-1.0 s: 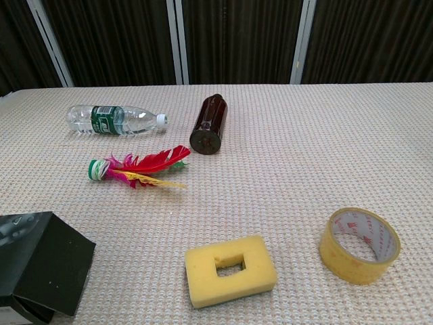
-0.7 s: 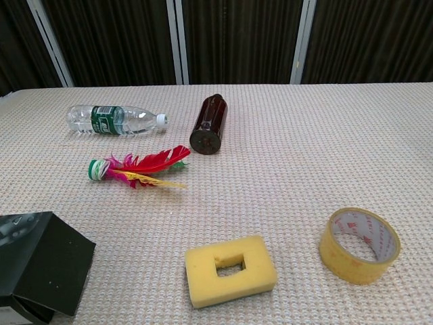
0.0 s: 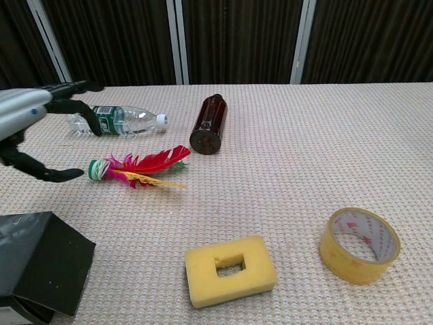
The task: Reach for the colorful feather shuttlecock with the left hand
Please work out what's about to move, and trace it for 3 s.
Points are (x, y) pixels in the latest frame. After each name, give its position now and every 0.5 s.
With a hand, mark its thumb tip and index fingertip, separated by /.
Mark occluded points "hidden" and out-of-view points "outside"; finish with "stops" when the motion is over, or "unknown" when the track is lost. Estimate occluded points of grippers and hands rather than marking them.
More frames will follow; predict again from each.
colorful feather shuttlecock: (137, 169) (137, 169) (137, 169) (137, 170) (121, 158) (52, 137) (31, 137)
left robot hand: (83, 173)/(99, 134) (136, 159)/(146, 133) (163, 174)/(172, 148) (176, 175)/(180, 151) (150, 153)/(148, 134) (60, 129)/(53, 126) outside

